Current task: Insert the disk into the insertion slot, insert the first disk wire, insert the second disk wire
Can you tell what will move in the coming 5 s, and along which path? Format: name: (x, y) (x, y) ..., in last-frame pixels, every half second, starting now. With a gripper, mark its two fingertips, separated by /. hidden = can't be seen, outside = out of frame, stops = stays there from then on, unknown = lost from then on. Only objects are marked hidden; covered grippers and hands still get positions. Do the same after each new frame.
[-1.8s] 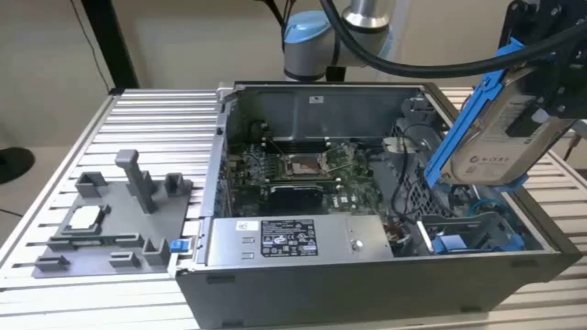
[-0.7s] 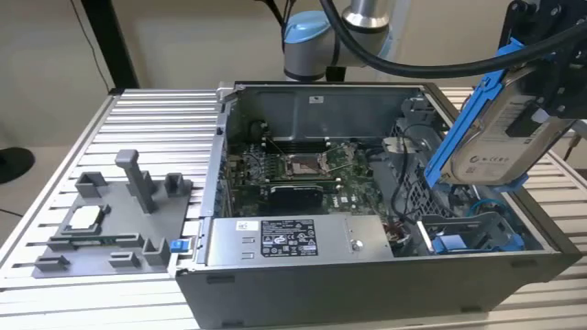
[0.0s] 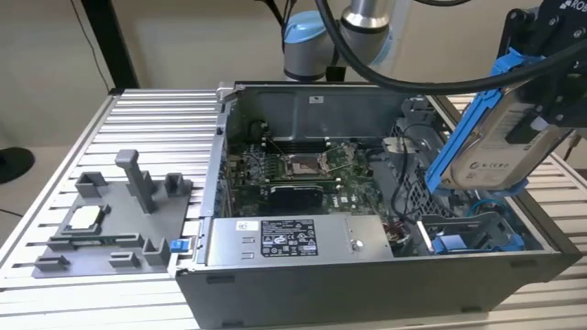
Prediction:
hard disk in blue caddy: (504, 130) (502, 138) (499, 146) (497, 154) (494, 161) (491, 168) (488, 176) (488, 177) (487, 178) (484, 181) (482, 183)
gripper: (508, 133)/(508, 133) (508, 140)/(508, 140) (508, 147)/(508, 147) (508, 155)/(508, 155) (506, 162)/(506, 162) (503, 169)/(503, 169) (500, 176)/(500, 176) (500, 177)/(500, 177) (499, 178)/(499, 178) (497, 180)/(497, 180) (495, 182)/(495, 182)

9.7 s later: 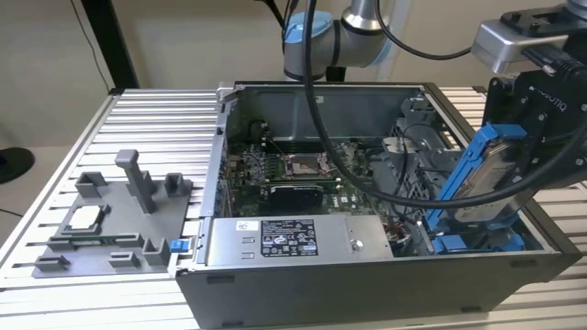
hard disk in blue caddy: (481, 180) (478, 184) (476, 187) (473, 191) (471, 195) (464, 213) (458, 230) (452, 247) stops
gripper: (497, 180)/(497, 180) (494, 183)/(494, 183) (492, 185)/(492, 185) (490, 189)/(490, 189) (486, 194)/(486, 194) (484, 196)/(484, 196) (470, 164)/(511, 220) (470, 164)/(511, 220) (471, 162)/(512, 219) (472, 157)/(514, 214) (471, 155)/(512, 212)

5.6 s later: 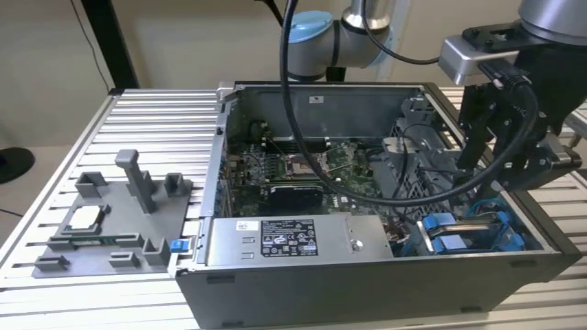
gripper: (459, 148)/(497, 202) (452, 147)/(488, 199) (462, 175)/(462, 175) (461, 174)/(461, 174) (462, 174)/(462, 174) (462, 174)/(462, 174) (462, 175)/(462, 175) (462, 175)/(462, 175) (467, 174)/(467, 174) (477, 175)/(477, 175) (484, 179)/(484, 179)

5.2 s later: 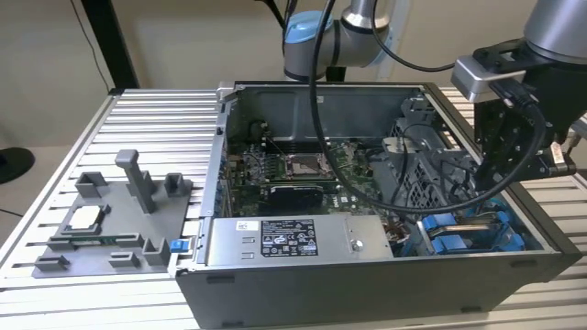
gripper: (486, 181)/(486, 181) (491, 187)/(491, 187) (491, 188)/(491, 188) (487, 189)/(487, 189) (483, 189)/(483, 189) (487, 191)/(487, 191) (488, 191)/(488, 191) (488, 191)/(488, 191) (487, 192)/(487, 192) (489, 195)/(489, 195) (489, 199)/(489, 199)

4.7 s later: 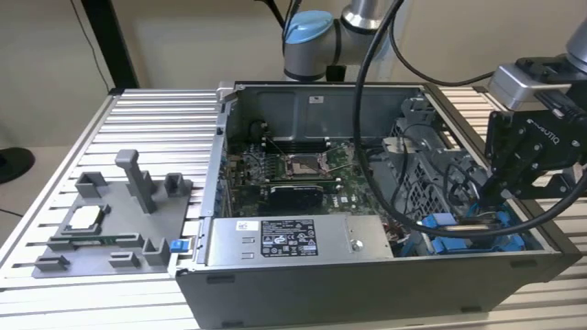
gripper: (489, 196)/(489, 196) (489, 200)/(489, 200) (490, 204)/(490, 204) (490, 206)/(490, 206) (488, 207)/(488, 207) stops

